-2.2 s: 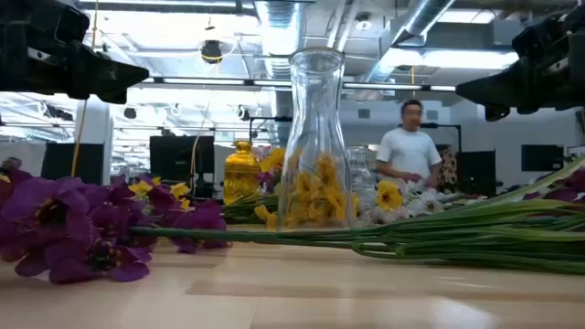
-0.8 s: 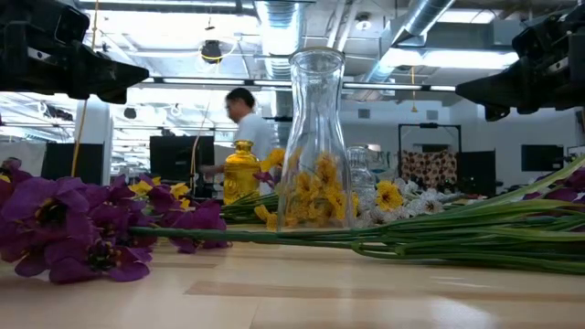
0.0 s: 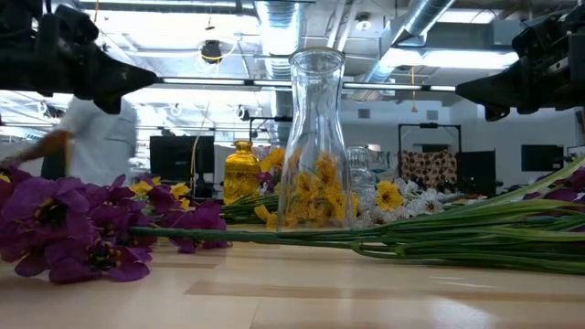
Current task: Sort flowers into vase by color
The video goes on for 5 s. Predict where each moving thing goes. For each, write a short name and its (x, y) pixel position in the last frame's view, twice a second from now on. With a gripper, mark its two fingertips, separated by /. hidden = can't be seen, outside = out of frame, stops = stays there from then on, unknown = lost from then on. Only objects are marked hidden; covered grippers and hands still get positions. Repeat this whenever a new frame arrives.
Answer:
small yellow flower bunch: (151, 199) (151, 199) (151, 199) (151, 199) (151, 199) (151, 199) (154, 199) (162, 193) (175, 179) (190, 154) (219, 87)
robot's left gripper: (156, 82)/(155, 81) (159, 95)/(154, 68) (161, 78)/(156, 42) (159, 91)/(172, 61) (115, 148)/(148, 128) (124, 184)/(163, 170) (135, 216)/(177, 206) (151, 210)/(171, 205) (162, 206)/(162, 206) (180, 146)/(181, 146) (201, 51)/(201, 51)

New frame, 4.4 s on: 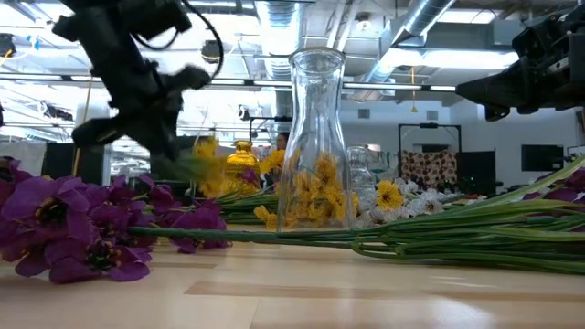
small yellow flower bunch: (185, 167) (213, 101) (242, 34) (257, 17) (262, 34) (268, 50) (268, 64) (263, 75) (262, 80) (260, 90) (256, 102)
robot's left gripper: (177, 162)/(179, 162) (196, 71)/(196, 70) (233, 13)/(233, 12) (259, 45)/(259, 45) (266, 60)/(266, 60) (268, 65)/(268, 65) (253, 66)/(254, 66) (253, 89)/(254, 89) (252, 95)/(253, 95) (249, 99)/(254, 99) (240, 100)/(252, 98)

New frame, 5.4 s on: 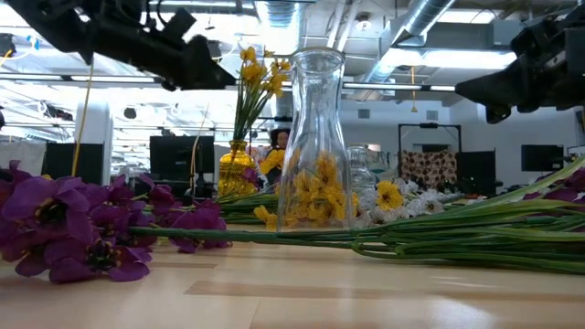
white flower bunch: (416, 205) (416, 205) (416, 205) (416, 205) (416, 205) (416, 205) (416, 205) (414, 207) (414, 207) (413, 204) (409, 194)
robot's left gripper: (224, 85)/(234, 81) (201, 78)/(204, 65) (198, 87)/(200, 74) (195, 92)/(197, 79) (194, 95)/(196, 83) (194, 95)/(195, 83) (191, 99)/(193, 88) stops
robot's right gripper: (455, 88)/(454, 90) (455, 73)/(449, 92) (457, 26)/(447, 53) (433, 78)/(440, 101) (414, 146)/(432, 160) (398, 184)/(420, 191) (410, 187)/(434, 191) (408, 214)/(432, 215) (401, 212)/(423, 215) (404, 212)/(408, 212) (408, 211)/(411, 212)

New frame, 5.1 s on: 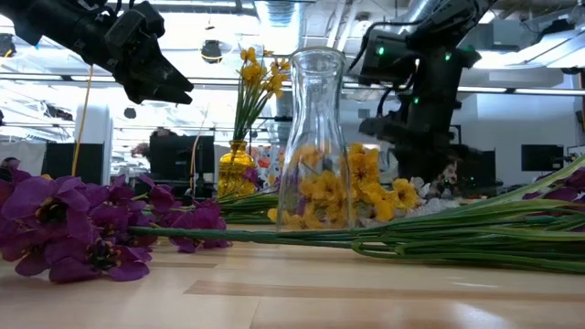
white flower bunch: (409, 191) (390, 122) (364, 40) (348, 39) (334, 50) (320, 61) (322, 65) (332, 71) (343, 77) (343, 88) (342, 98)
robot's right gripper: (407, 200)/(410, 200) (392, 122)/(395, 124) (368, 41)/(370, 44) (337, 21)/(339, 22) (324, 53)/(326, 54) (320, 71)/(321, 72) (320, 84)/(322, 85) (331, 81)/(333, 82) (343, 91)/(344, 92) (342, 94)/(345, 95) (342, 106)/(352, 107)

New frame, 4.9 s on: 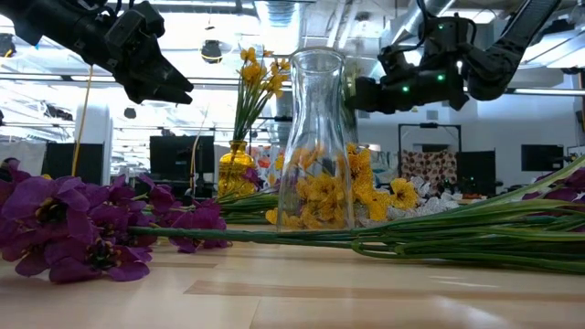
purple flower bunch: (256, 206) (256, 206) (256, 206) (256, 206) (256, 206) (256, 206) (256, 206) (256, 206) (258, 198) (267, 146) (281, 64)
robot's left gripper: (191, 101)/(192, 90) (191, 101)/(192, 90) (190, 100)/(190, 84) (194, 110)/(193, 89) (205, 155)/(208, 140) (232, 189)/(244, 187) (231, 199)/(245, 198) (233, 203)/(239, 202) (236, 202)/(236, 202) (247, 150)/(247, 150) (261, 61)/(261, 61)
robot's right gripper: (344, 102)/(352, 103) (351, 109)/(364, 111) (378, 95)/(388, 101) (383, 74)/(389, 86) (382, 88)/(384, 100) (385, 122)/(387, 132) (392, 145)/(391, 152) stops

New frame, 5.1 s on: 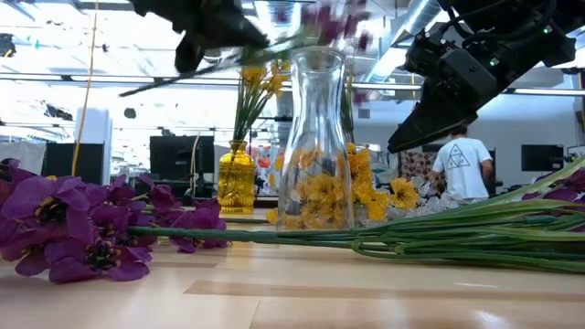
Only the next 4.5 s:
purple flower bunch: (283, 48) (278, 26) (289, 13) (324, 13) (337, 20) (344, 35) (340, 44) (337, 53) (330, 64) (329, 64)
robot's left gripper: (268, 39)/(268, 39) outside outside outside outside outside outside outside outside outside
robot's right gripper: (391, 143)/(391, 151) (385, 135)/(385, 144) (382, 131)/(383, 141) stops

